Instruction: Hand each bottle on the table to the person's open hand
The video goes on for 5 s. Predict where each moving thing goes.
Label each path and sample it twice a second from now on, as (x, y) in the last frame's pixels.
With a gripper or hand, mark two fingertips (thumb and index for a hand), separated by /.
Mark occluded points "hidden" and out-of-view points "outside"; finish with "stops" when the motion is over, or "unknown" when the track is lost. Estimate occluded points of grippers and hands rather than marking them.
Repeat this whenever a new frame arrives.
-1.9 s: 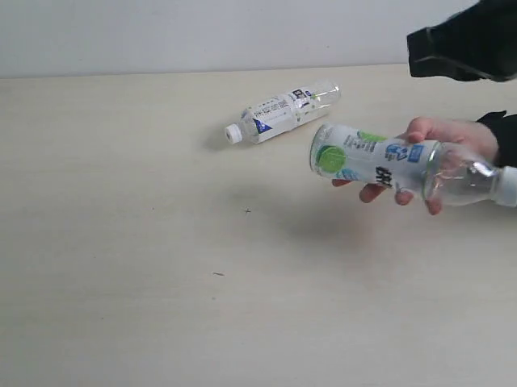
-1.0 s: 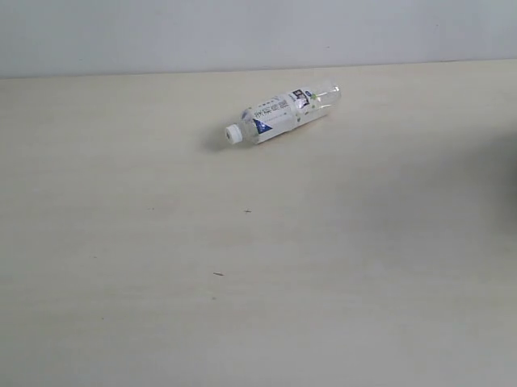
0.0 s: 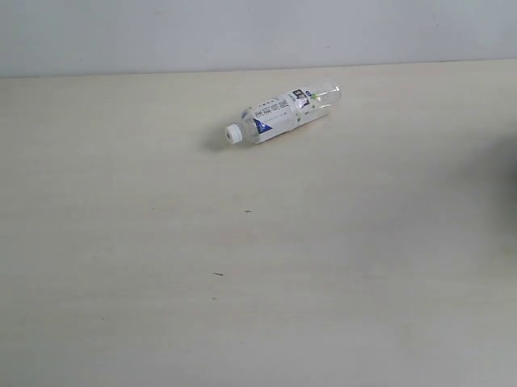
person's hand: outside outside outside outside outside outside (435, 7)/(393, 12) (387, 68)/(342, 89) (355, 110)/(308, 140) (354, 114)/(310, 141) (352, 118)/(310, 142)

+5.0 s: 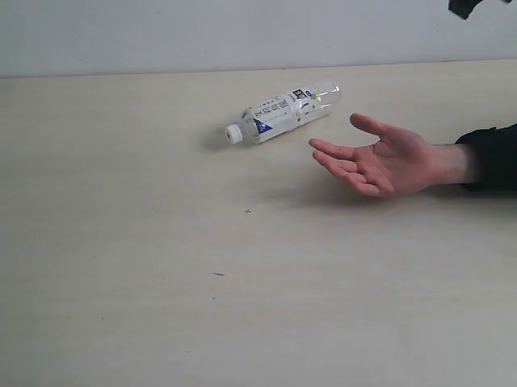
clear bottle with white and blue label: (286, 112) (286, 112) (286, 113) (287, 114) (314, 83) (348, 43) (367, 24) (396, 89) (399, 142) (397, 138) (396, 120)
person's hand: (352, 118)/(310, 142) (350, 121)/(313, 141) (350, 123)/(313, 143) (350, 127)/(311, 149) (352, 126)/(311, 146) (354, 125)/(313, 142) (357, 123)/(314, 138) (361, 117)/(314, 134) (365, 119)/(314, 136) (372, 101)/(323, 121) (380, 76)/(333, 101)
robot's right gripper: outside (333, 87)/(335, 46) (309, 120)/(291, 73) (304, 134)/(282, 92) (300, 134)/(280, 101) (321, 35)/outside (330, 29)/(372, 8) (371, 84)/(418, 71) (363, 148)/(408, 138) (360, 157)/(411, 145) (370, 145)/(429, 126)

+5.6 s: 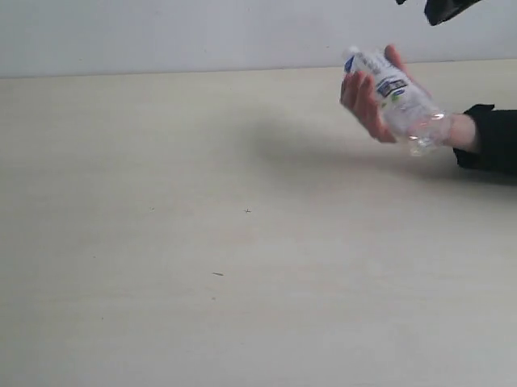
robot's right gripper: (435, 16)/(442, 14) (478, 62)/(479, 62) (495, 36)/(496, 36) outside outside outside outside outside outside stops

